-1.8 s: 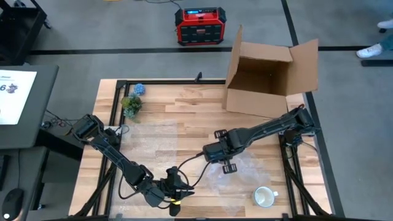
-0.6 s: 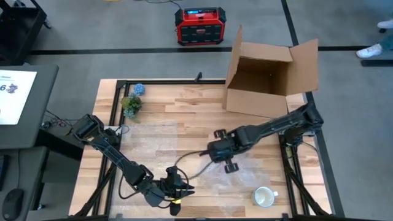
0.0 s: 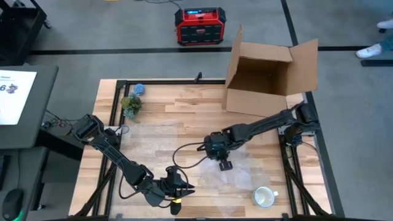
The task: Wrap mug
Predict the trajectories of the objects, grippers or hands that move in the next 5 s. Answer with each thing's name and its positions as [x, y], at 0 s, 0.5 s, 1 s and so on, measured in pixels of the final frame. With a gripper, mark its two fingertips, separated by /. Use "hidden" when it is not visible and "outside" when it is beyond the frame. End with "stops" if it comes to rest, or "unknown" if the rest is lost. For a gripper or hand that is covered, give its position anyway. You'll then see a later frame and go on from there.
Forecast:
right gripper: [211, 152]/[213, 160] [216, 150]/[218, 159] [219, 150]/[221, 159] [218, 154]/[220, 161] [218, 155]/[219, 161] [216, 154]/[218, 161] [212, 151]/[214, 159] stops

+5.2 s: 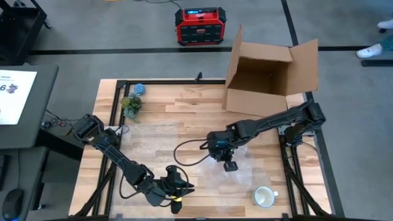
right gripper: [213, 150]/[216, 157] [214, 147]/[216, 155] [215, 145]/[217, 153] [216, 144]/[218, 151] [217, 144]/[219, 151] [219, 140]/[220, 148] [217, 142]/[219, 150] [218, 142]/[220, 150] [219, 141]/[221, 150] [217, 144]/[219, 152] [222, 143]/[224, 150]

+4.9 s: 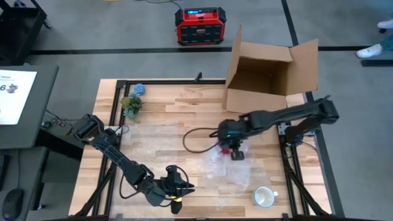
clear bubble wrap sheet: [228, 168] [228, 168] [227, 167] [226, 167] [226, 166] [227, 163] [227, 161] [227, 158] [228, 157] [226, 155] [225, 154]
left gripper: [195, 185]/[195, 190] [202, 194]/[202, 199] [211, 198]/[211, 206] [222, 195]/[220, 206] [223, 191]/[220, 204] [221, 188]/[219, 193] [218, 178]/[218, 181] [215, 167]/[217, 169] [210, 157]/[213, 158] [208, 153]/[210, 154] [208, 153]/[210, 155]
right gripper: [219, 138]/[221, 146] [231, 156]/[233, 162] [241, 168]/[243, 172] [246, 170]/[248, 174] [245, 169]/[247, 173] [247, 170]/[249, 174] [247, 169]/[248, 173] [246, 168]/[248, 173] [247, 181]/[249, 184] [230, 180]/[232, 187] [220, 156]/[222, 163]

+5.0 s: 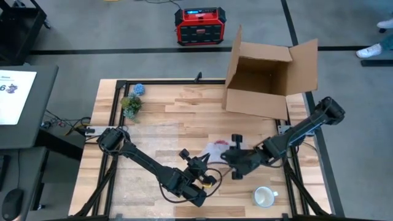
left gripper: [208, 153]/[210, 155] [206, 162]/[209, 163] [205, 169]/[207, 170] [204, 172]/[206, 173] stops
right gripper: [220, 154]/[221, 161] [212, 148]/[213, 155] [211, 143]/[212, 152] [215, 144]/[216, 152] [218, 146]/[219, 153] [219, 147]/[220, 154] [219, 141]/[219, 149] [220, 141]/[220, 149] [221, 144]/[222, 152] [215, 141]/[217, 152] [214, 142]/[216, 150]

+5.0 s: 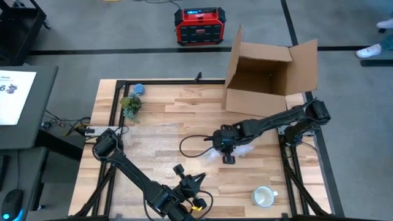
red mug: hidden [225, 147] [225, 147] [224, 147] [223, 147] [223, 147] [223, 147] hidden hidden hidden [212, 148]
clear bubble wrap sheet: [228, 150] [230, 149] [228, 149] [227, 150] [224, 150] [223, 150] [223, 150] [222, 150] [221, 150] [218, 150] [212, 151]
left gripper: [204, 173]/[206, 174] [204, 173]/[206, 174] [202, 168]/[205, 171] [201, 155]/[207, 161] [208, 152]/[213, 158] [214, 150]/[219, 156] [223, 152]/[225, 157] [223, 148]/[225, 152] [222, 147]/[224, 151] [218, 146]/[220, 150] [203, 147]/[206, 156]
right gripper: [214, 142]/[216, 150] [216, 136]/[218, 145] [247, 139]/[245, 146] [241, 141]/[239, 149] [236, 142]/[235, 150] [236, 142]/[235, 150] [236, 142]/[235, 150] [236, 142]/[235, 150] [228, 141]/[227, 149] [220, 141]/[219, 149] [216, 142]/[215, 150]

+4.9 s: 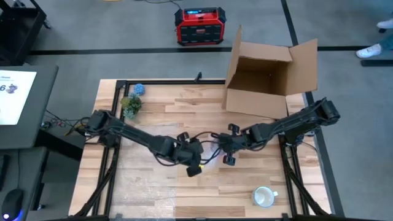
left gripper: [201, 146]/[204, 155] [208, 150]/[211, 157] [202, 153]/[205, 160] [195, 159]/[198, 166] [206, 170]/[208, 176] [207, 164]/[210, 168] [202, 153]/[206, 156] [203, 151]/[206, 154] stops
right gripper: [216, 142]/[216, 150] [214, 144]/[214, 151] [213, 145]/[214, 152] [210, 147]/[211, 154] [211, 148]/[211, 154] [212, 148]/[213, 154] [212, 148]/[213, 154] [212, 148]/[212, 154] [210, 148]/[211, 154] [211, 144]/[212, 150] [214, 140]/[215, 147]

